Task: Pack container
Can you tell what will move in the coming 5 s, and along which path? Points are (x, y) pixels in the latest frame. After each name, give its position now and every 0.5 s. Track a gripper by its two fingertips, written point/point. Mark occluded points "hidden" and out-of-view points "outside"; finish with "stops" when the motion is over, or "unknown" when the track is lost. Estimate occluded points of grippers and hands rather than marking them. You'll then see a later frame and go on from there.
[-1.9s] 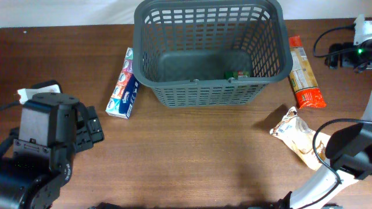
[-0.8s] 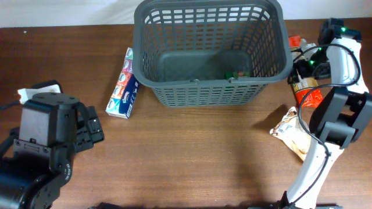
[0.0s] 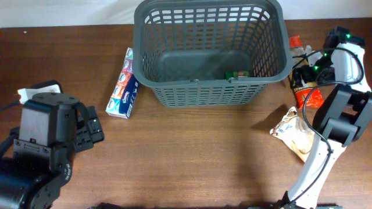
orange spaghetti packet: (303, 72) (303, 71) (307, 63) (330, 35) (313, 6) (249, 13) (219, 30) (215, 45) (216, 58) (214, 67) (214, 67)
robot's right gripper: (294, 87)/(316, 85) (292, 89)/(314, 87) (304, 84)/(305, 84) (325, 47)/(326, 47) outside (238, 26)/(240, 24) (239, 51)/(240, 50) (240, 64)/(241, 63) (235, 71)/(241, 60) (232, 35)/(252, 15) (322, 13)/(370, 6)

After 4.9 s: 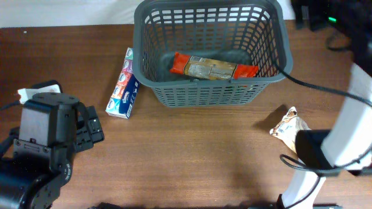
beige pouch with brown label: (302, 139) (302, 139) (302, 139) (302, 139) (302, 139) (302, 140) (302, 141) (319, 102) (336, 62) (314, 43) (266, 37)
robot's right gripper: (302, 4)/outside (367, 44)/outside (341, 112)/(371, 140) (319, 111)/(327, 140) (312, 125)/(301, 146) (311, 135)/(299, 157) (306, 141)/(300, 156) (302, 141)/(301, 142) (320, 83)/(320, 83) outside (241, 8)/(241, 8)

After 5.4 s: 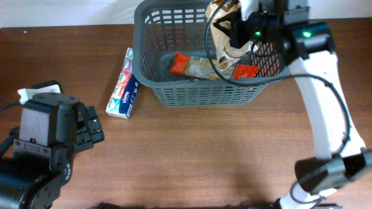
beige pouch with brown label: (228, 32) (227, 46) (219, 54) (213, 57) stops
robot's left gripper: (42, 129)/(88, 115) (42, 129)/(88, 115) (42, 129)/(88, 115) (42, 129)/(88, 115) (42, 129)/(88, 115) (42, 129)/(88, 115) (42, 129)/(88, 115) (42, 129)/(88, 115) (48, 127)/(93, 114) (67, 116)/(111, 110) (61, 86)/(99, 87)
robot's right gripper: (218, 21)/(218, 21) (217, 39)/(217, 39) (216, 57)/(227, 52) (210, 33)/(234, 23) outside (370, 14)/outside (366, 52)/outside (348, 71)/outside (350, 67)/outside stops

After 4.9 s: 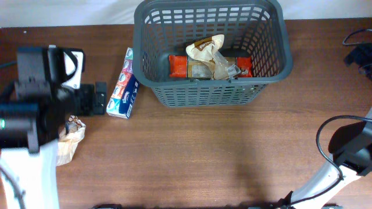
colourful tissue multipack: (124, 84) (124, 84) (124, 84) (124, 84) (124, 84) (125, 84) (127, 81) (81, 65) (90, 15) (172, 20) (183, 28)
robot's left gripper: (59, 92)/(100, 93) (74, 73)/(104, 72) (101, 82)/(126, 83) (108, 83)/(132, 86) (111, 86)/(136, 89) (123, 92)/(146, 96) (131, 92)/(136, 93) (85, 74)/(92, 72) outside (178, 4)/(185, 10) (187, 27)/(191, 34)

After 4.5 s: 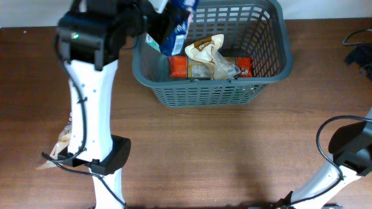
colourful tissue multipack: (177, 21) (183, 29) (189, 37) (195, 45) (196, 66) (196, 72) stops
robot's left gripper: (179, 6)/(186, 12) (187, 28)/(191, 35) (188, 45)/(191, 52) (187, 54)/(190, 61) (186, 50)/(192, 65) (183, 31)/(191, 47) outside/(127, 5) (57, 46)/(82, 43) (37, 116)/(64, 104) (61, 157)/(81, 133) (75, 158)/(77, 127)

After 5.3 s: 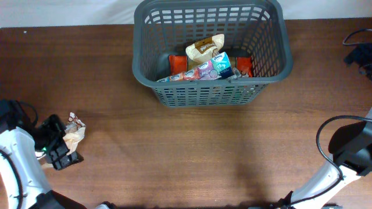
crumpled beige pouch: (66, 143) (66, 143) (66, 143) (66, 143) (68, 145) (65, 141) (34, 67) (90, 19) (128, 13) (155, 14) (179, 20)
robot's left gripper: (81, 157)/(68, 132) (68, 165)/(45, 147) (73, 161)/(53, 145) (80, 160)/(62, 144) (73, 155)/(67, 150) (70, 150)/(70, 150) (32, 57)/(32, 57) outside outside outside (172, 4)/(172, 4)

